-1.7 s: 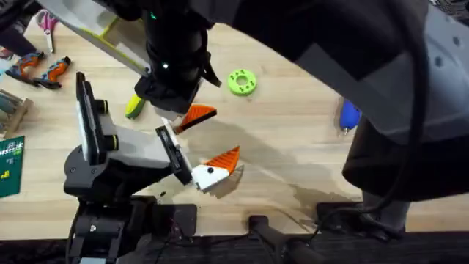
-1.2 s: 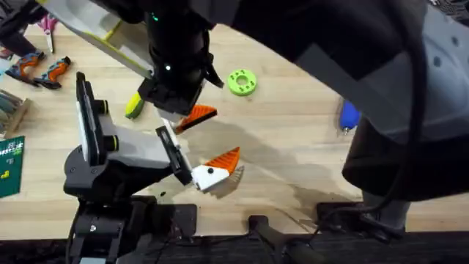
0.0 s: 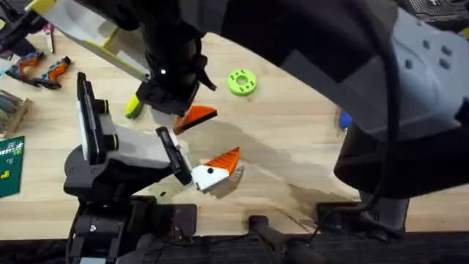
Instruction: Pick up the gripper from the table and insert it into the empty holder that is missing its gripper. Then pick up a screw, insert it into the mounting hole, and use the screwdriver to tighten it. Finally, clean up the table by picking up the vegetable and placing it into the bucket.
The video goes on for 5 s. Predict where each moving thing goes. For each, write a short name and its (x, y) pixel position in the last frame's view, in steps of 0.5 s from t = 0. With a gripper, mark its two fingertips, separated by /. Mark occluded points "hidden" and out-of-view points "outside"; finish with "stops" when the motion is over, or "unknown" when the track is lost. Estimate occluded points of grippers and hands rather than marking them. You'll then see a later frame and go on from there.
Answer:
blue electric screwdriver: (354, 101) (354, 101) (354, 101) (354, 101) (354, 101) (354, 101) (354, 101) (354, 101) (354, 101) (350, 95) (337, 63)
right gripper: (174, 118)/(185, 109) (171, 116)/(193, 93) (192, 81)/(227, 53) (239, 65)/(279, 47) (291, 76)/(332, 74) (330, 81)/(368, 94) (340, 89)/(372, 103) (340, 89)/(370, 99) (340, 89)/(367, 99) (344, 84)/(363, 90) (329, 39)/(350, 44)

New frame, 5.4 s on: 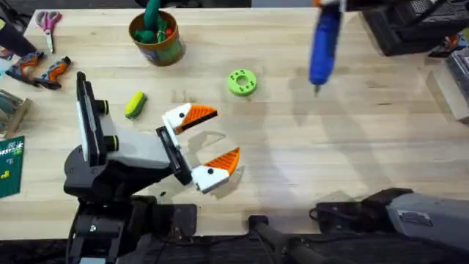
blue electric screwdriver: (326, 37) (249, 20) (182, 16) (136, 44) (140, 46) (144, 48) (143, 47) (142, 45) (142, 47) (144, 51) (141, 47)
right gripper: (317, 4)/(339, 7) outside outside (74, 1)/(110, 0) (91, 20)/(122, 5) (108, 38)/(135, 10) (105, 34)/(132, 6) (102, 31)/(130, 3) (103, 34)/(131, 7) (105, 39)/(134, 12) (100, 33)/(130, 8)

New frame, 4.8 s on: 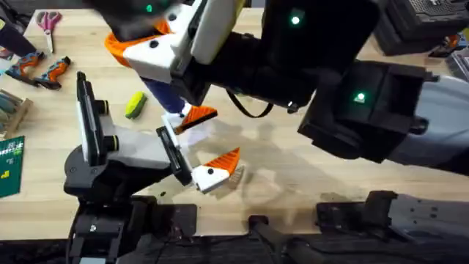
blue electric screwdriver: (144, 53) (142, 37) (189, 21) (298, 9) (307, 36) (304, 51) (302, 55) stops
right gripper: (106, 41)/(135, 15) (98, 20)/(128, 1) (111, 1)/(143, 0) outside (288, 40)/(289, 27) (291, 58)/(291, 43) (290, 66)/(290, 41) (290, 73)/(289, 32) (290, 45)/(291, 7) (300, 33)/(304, 0) (332, 14)/(341, 0)

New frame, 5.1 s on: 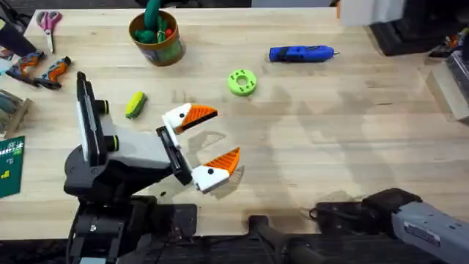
yellow and green toy corn: (136, 105) (136, 105) (136, 105) hidden hidden hidden (136, 105) (136, 106) (132, 82) (130, 16) (147, 16)
small black screw: (182, 115) (167, 106) (110, 99) hidden hidden hidden hidden hidden hidden hidden hidden
left gripper: (217, 111)/(240, 147) (202, 97)/(230, 126) (150, 83)/(195, 99) (114, 79)/(164, 87) (111, 86)/(159, 93) (115, 95)/(159, 103) (119, 103)/(159, 112) (126, 104)/(152, 113) (125, 79)/(143, 86) outside (145, 16)/(161, 19)
right gripper: (338, 12)/(348, 0) (354, 11)/(365, 0) stops

